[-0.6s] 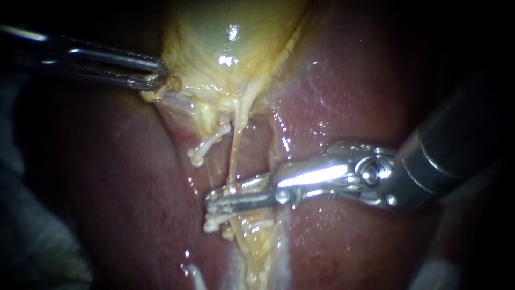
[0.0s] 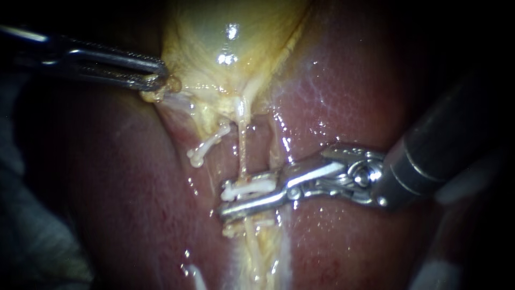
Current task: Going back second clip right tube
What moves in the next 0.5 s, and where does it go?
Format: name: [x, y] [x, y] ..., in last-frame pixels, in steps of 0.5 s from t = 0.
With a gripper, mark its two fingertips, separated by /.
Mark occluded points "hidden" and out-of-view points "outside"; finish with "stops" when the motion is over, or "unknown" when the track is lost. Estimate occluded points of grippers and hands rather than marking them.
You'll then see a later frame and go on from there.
white surgical clip: [248, 189] [258, 186]
right gripper: [221, 215]/[224, 184] [236, 208]/[248, 174]

